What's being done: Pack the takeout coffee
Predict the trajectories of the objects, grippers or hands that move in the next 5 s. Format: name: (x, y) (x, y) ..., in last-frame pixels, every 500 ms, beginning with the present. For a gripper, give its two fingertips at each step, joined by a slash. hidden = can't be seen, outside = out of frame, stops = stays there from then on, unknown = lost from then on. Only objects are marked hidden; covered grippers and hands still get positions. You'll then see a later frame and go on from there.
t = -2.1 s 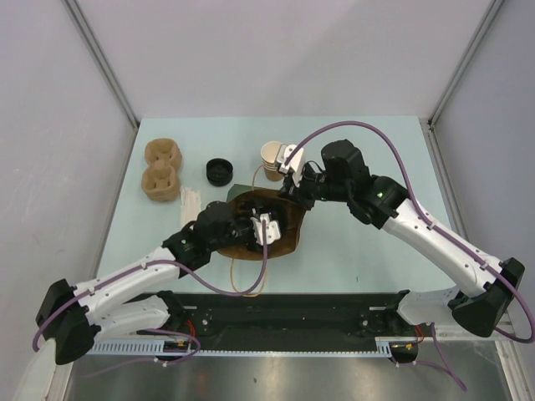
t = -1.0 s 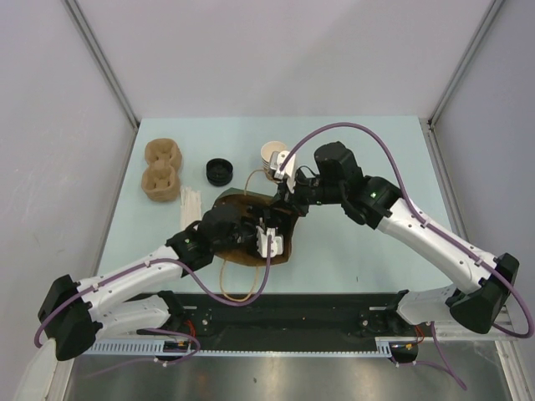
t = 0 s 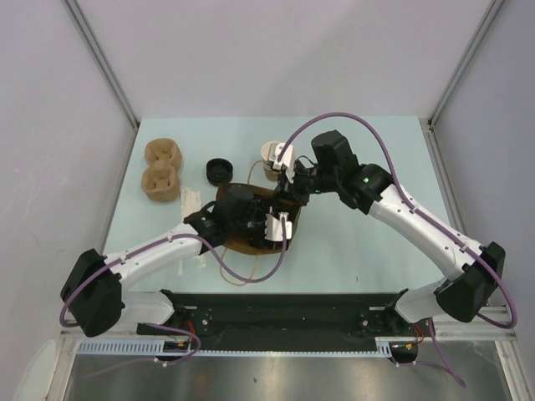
green paper bag: (258, 218) (266, 203) (269, 193) (269, 192) (268, 192) (267, 193) (266, 196) (265, 198) (273, 194) (282, 195) (286, 196)
robot's left gripper: (277, 210)/(276, 235) (280, 200)/(281, 224) (287, 195)/(287, 217) (288, 194)/(288, 215) (284, 191)/(286, 217) (279, 188)/(283, 214) (281, 177)/(285, 205) (280, 163)/(285, 192) (249, 120)/(264, 143) (195, 176)/(205, 180) (182, 213)/(186, 214)
robot's right gripper: (272, 196)/(272, 196) (278, 175)/(278, 175) (282, 164)/(282, 164) (282, 161)/(282, 161) (282, 160)/(282, 160) (281, 160)/(281, 160) (281, 163)/(281, 163) (284, 164)/(284, 164) (292, 165)/(292, 165) (301, 169)/(301, 169) (304, 173)/(304, 173)

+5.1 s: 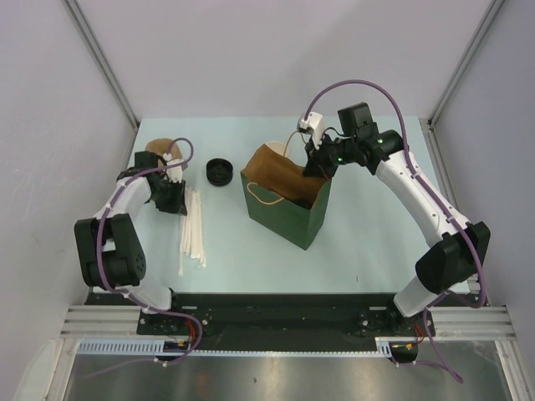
white wrapped straw: (182, 231) (182, 231) (182, 231) (182, 231) (182, 231) (179, 232) (171, 234) (170, 221) (191, 152) (254, 129) (281, 153)
robot's left gripper: (182, 213)/(186, 214) (183, 215)/(185, 216) (184, 217)/(184, 217) (180, 213)/(181, 213) (175, 214)/(179, 215) (174, 217)/(180, 217) (177, 218)/(177, 218) (172, 208)/(172, 208) (198, 116)/(198, 116) (264, 97)/(264, 97) (298, 141)/(298, 141)
robot's right gripper: (304, 173)/(304, 173) (304, 173)/(304, 173) (305, 173)/(305, 173) (305, 173)/(305, 173) (305, 173)/(305, 173) (305, 173)/(305, 173) (305, 173)/(305, 173) (305, 173)/(305, 173) (303, 177)/(308, 169) (296, 167)/(311, 146) (298, 155)/(315, 133)

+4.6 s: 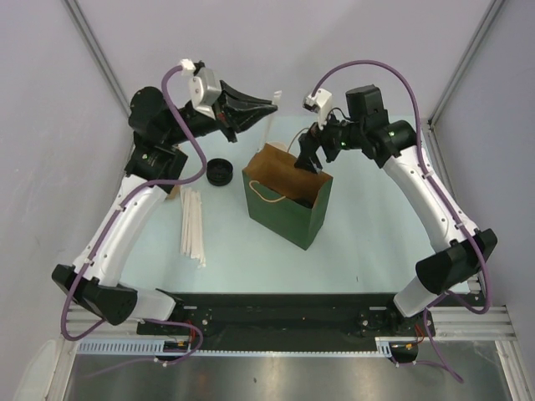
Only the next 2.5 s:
white wrapped straw: (269, 124) (285, 162) (282, 171) hidden hidden hidden
robot's left gripper: (277, 105)/(277, 105) (299, 151)/(299, 151) (294, 164)/(294, 174) (287, 145)/(292, 174) (220, 98)/(243, 122) (193, 180)/(217, 187)
robot's right gripper: (296, 164)/(311, 142) (300, 155)/(318, 133) (302, 155)/(320, 133) (304, 152)/(324, 130) (350, 124)/(377, 112) (366, 171)/(392, 168)

